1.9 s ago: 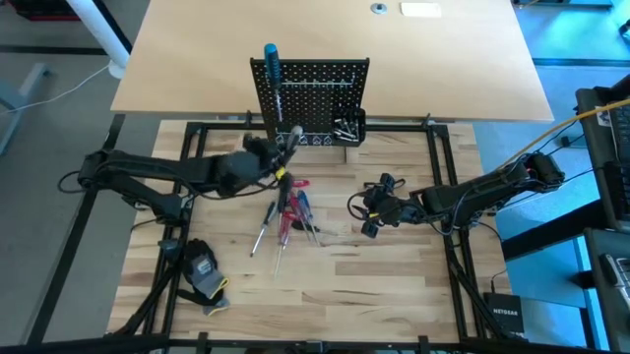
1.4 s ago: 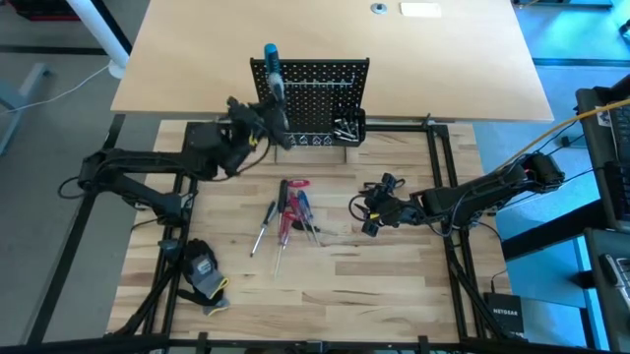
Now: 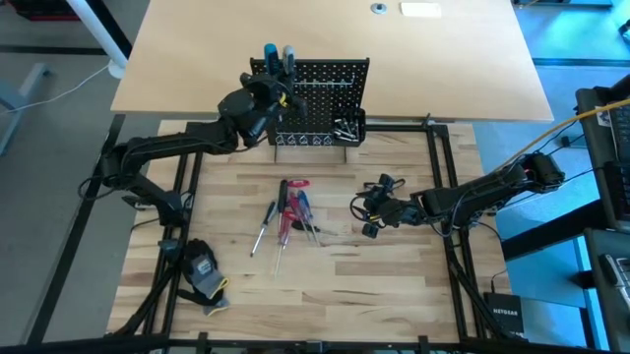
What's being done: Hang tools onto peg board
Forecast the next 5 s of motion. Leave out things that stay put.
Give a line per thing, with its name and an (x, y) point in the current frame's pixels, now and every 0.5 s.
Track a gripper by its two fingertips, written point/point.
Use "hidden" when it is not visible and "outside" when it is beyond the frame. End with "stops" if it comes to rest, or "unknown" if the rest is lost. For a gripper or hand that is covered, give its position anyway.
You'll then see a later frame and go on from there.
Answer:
robot's left gripper: (289, 68)/(293, 71) (289, 73)/(294, 76) (289, 77)/(294, 79) (286, 75)/(295, 79) (282, 71)/(292, 75) (285, 69)/(296, 75) (289, 71)/(300, 78) (299, 77)/(308, 86) (317, 77)/(325, 87) (305, 71)/(314, 79) (312, 84)/(321, 93)

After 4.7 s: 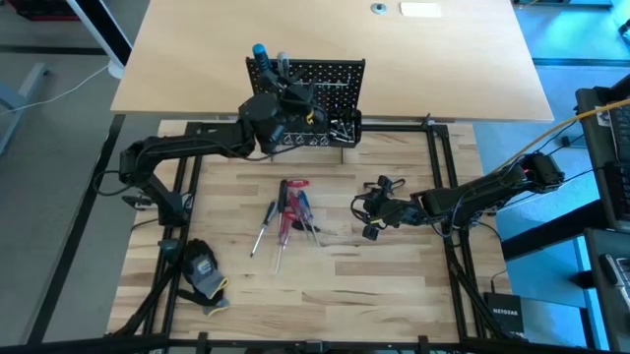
gray and black screwdriver: (265, 225) (265, 225) (265, 225) (265, 225) (265, 225) (265, 225) (265, 225) (267, 226) (271, 219) (280, 203) (301, 187)
blue-handled screwdriver: (307, 213) (307, 213) (307, 213) (307, 213) (307, 213) (307, 213) (307, 213) (312, 215) (343, 227) (348, 230) (350, 229)
long black screwdriver: (282, 204) (282, 204) (282, 204) (282, 204) (282, 204) (282, 204) (282, 204) (287, 204) (314, 209) stops
red-handled screwdriver: (298, 213) (298, 213) (298, 213) (298, 213) (298, 213) (298, 213) (298, 213) (302, 215) (323, 226) stops
small red tool: (298, 183) (298, 183) (298, 183) (298, 183) (298, 183) (298, 183) (298, 183) (303, 183) (327, 184) stops
small black screwdriver: (307, 227) (307, 227) (307, 227) (307, 227) (307, 227) (307, 227) (307, 227) (309, 229) (321, 238) stops
robot's left gripper: (303, 71)/(313, 79) (314, 99)/(322, 109) (292, 160)/(298, 171) (274, 205)/(279, 214) (258, 225)/(264, 231) (259, 235)/(265, 241) (257, 235)/(263, 242) (261, 238)/(261, 239) (257, 231)/(257, 231) (260, 219)/(260, 219) (302, 193)/(302, 193)

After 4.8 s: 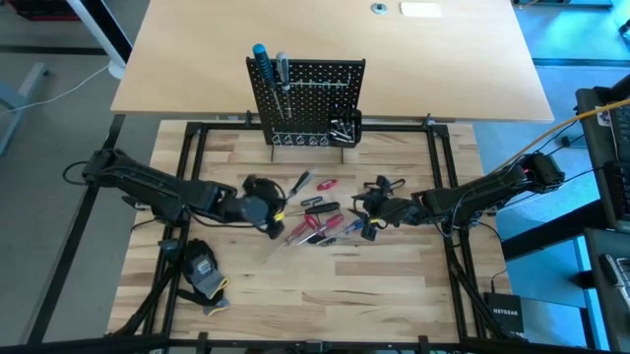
gray and black screwdriver: (295, 189) (312, 184) (309, 185) (308, 187) (308, 189) (306, 164) (303, 131) (301, 98) (300, 89) (299, 87) (298, 84)
robot's left gripper: (288, 201)/(288, 201) (314, 187)/(314, 188) (312, 189)/(312, 190) (312, 189)/(312, 189) (311, 188)/(312, 190) (279, 179)/(282, 191) (266, 190)/(269, 199) stops
robot's right gripper: (348, 210)/(352, 198) (322, 211)/(325, 198) (308, 195)/(313, 182) (306, 191)/(307, 189) (307, 188)/(307, 187) (304, 167)/(304, 166) (299, 135)/(299, 134) (297, 111)/(298, 111) (298, 107)/(299, 107) (298, 103)/(299, 102) (298, 99)/(299, 99)

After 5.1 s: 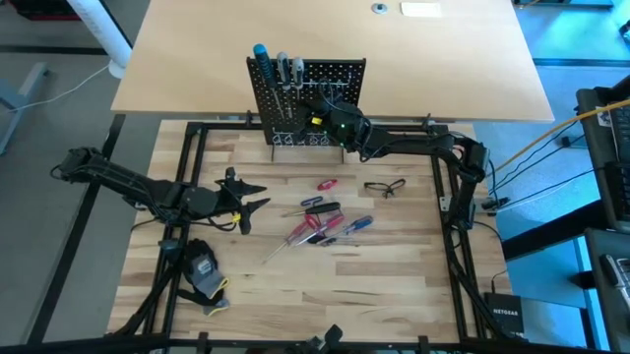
robot's right gripper: (298, 101)/(299, 100) (298, 101)/(299, 100) (297, 106)/(305, 100) (301, 114)/(308, 107) (307, 128)/(314, 120) (320, 183)/(323, 172) (337, 224)/(337, 213) (344, 243)/(343, 233) (341, 254)/(340, 244) (337, 249)/(337, 239) (338, 247)/(337, 238)

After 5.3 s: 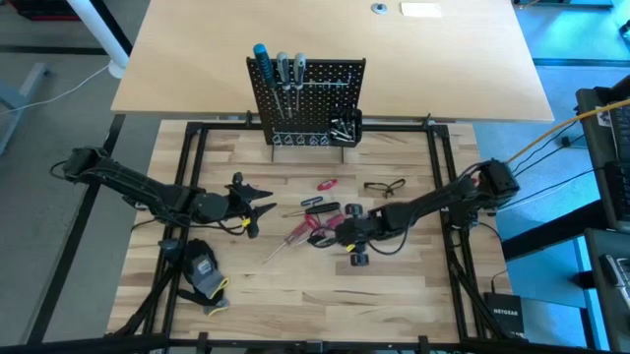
blue-handled screwdriver: (350, 228) (350, 228) (350, 228) (349, 226) (348, 224) (348, 222) (338, 218) (329, 213) (318, 209) stops
robot's left gripper: (273, 195)/(276, 204) (273, 195)/(276, 204) (273, 196)/(276, 204) (273, 198)/(276, 207) (273, 198)/(276, 207) (274, 198)/(276, 207) (280, 198)/(282, 207) (300, 199)/(303, 208) (315, 199)/(318, 214) (322, 204)/(324, 218) (323, 206)/(325, 214)
robot's right gripper: (342, 244)/(341, 234) (360, 230)/(359, 220) (371, 226)/(370, 216) (373, 229)/(372, 216) (369, 226)/(368, 218) (366, 221)/(365, 213) (364, 220)/(364, 212) (352, 214)/(352, 205) (337, 213)/(337, 204) (328, 211)/(327, 202) (328, 214)/(327, 205)

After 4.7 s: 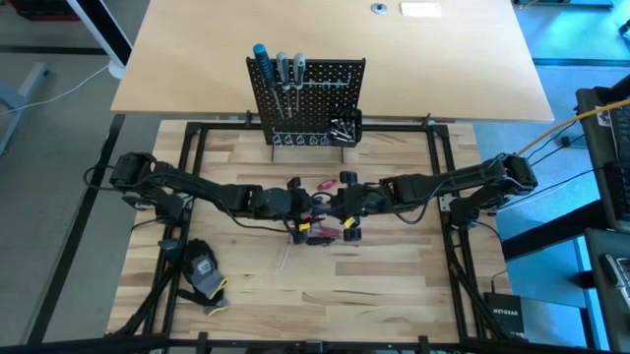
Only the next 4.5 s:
blue-handled screwdriver: (314, 208) (313, 208) (302, 202) (298, 196) (298, 198) (298, 199) (292, 197) (283, 180) (274, 161) (265, 143)
robot's left gripper: (322, 204)/(324, 218) (323, 206)/(324, 214) (315, 191)/(316, 201) (307, 183)/(309, 194) (306, 186)/(308, 197) (306, 189)/(307, 200) (300, 185)/(302, 195) (295, 172)/(300, 181) (282, 138)/(289, 144) (267, 120)/(274, 124)
robot's right gripper: (328, 213)/(327, 204) (328, 213)/(328, 203) (336, 217)/(336, 203) (307, 210)/(309, 196) (284, 212)/(285, 201) (287, 202)/(288, 199) (299, 194)/(299, 192) (323, 184)/(327, 176) (358, 194)/(363, 187) (360, 199)/(364, 192)

